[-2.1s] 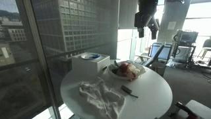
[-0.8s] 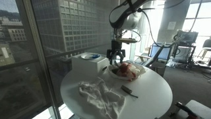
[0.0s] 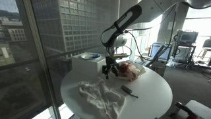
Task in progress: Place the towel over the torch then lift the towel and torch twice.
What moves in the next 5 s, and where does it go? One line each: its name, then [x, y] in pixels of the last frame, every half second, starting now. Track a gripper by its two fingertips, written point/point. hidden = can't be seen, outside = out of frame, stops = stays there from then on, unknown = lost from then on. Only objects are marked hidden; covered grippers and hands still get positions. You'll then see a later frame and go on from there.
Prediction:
white towel: [103, 98] [103, 98] [103, 98] [104, 98] [107, 98] [116, 95] [124, 91] [127, 90] stops
gripper: [117, 77]/[108, 79] [115, 80]/[107, 83] [115, 89]/[106, 92] [114, 94]/[109, 96] [115, 95]/[114, 95] [123, 88]/[123, 88] [133, 83]/[132, 83] [134, 83]/[133, 83] [136, 84]/[132, 84] [140, 77]/[131, 79] [133, 77]/[125, 80]

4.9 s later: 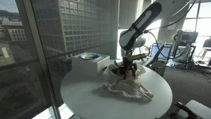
white towel: [128, 90] [128, 90] [128, 90] [128, 90] [129, 91] [130, 91] [130, 87] [135, 79] [139, 68] [141, 66] [134, 76]
gripper: [134, 76]/[126, 79] [132, 78]/[125, 82] [133, 81]/[126, 84] [131, 85]/[123, 87] [129, 88]/[124, 89] [129, 88]/[126, 89] [131, 82]/[127, 83] [136, 70]/[131, 71] [140, 54]/[135, 54] [145, 48]/[139, 48] [136, 65]/[132, 66]

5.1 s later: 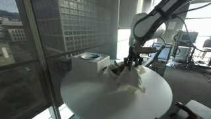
white towel: [131, 80] [130, 89] [131, 93] stops
gripper: [134, 70]/[130, 71] [130, 85]/[126, 86] [130, 89]/[124, 91] [135, 86]/[124, 88] [138, 90]/[127, 92] [139, 97]/[131, 99] [136, 99]/[135, 99] [133, 85]/[131, 85] [135, 81]/[132, 81] [137, 89]/[127, 90] [134, 94]/[127, 94]

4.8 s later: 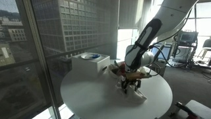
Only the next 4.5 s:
white towel: [131, 92] [131, 93] [129, 89] [127, 81] [131, 69] [135, 64] [137, 72] [136, 83] [135, 90] [136, 91]
gripper: [135, 93]/[126, 93] [133, 95]/[128, 95] [131, 89]/[127, 89] [130, 78]/[126, 77] [135, 63]/[131, 62] [139, 55]/[135, 54] [144, 64]/[140, 63] [138, 79]/[134, 78] [135, 88]/[131, 88] [141, 88]/[133, 89]

